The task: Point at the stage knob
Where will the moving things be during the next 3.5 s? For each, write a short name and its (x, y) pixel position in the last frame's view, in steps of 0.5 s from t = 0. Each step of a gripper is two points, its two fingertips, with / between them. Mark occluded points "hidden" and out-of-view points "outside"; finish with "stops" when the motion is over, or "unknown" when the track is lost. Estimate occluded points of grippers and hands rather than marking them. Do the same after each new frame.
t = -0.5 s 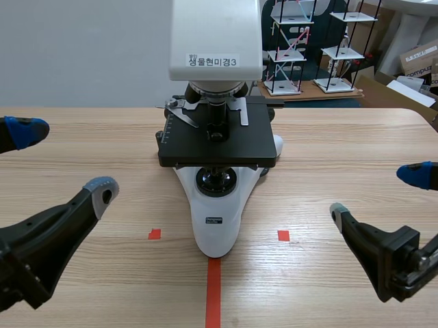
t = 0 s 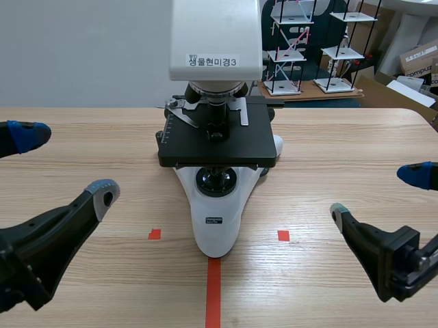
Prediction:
robot's right gripper: (347, 209)/(411, 175) (370, 190)/(389, 180) (337, 180)/(338, 180) (310, 158)/(310, 158) (304, 156)/(305, 156) (305, 156)/(305, 156) (305, 156)/(305, 156) (308, 155)/(308, 155)

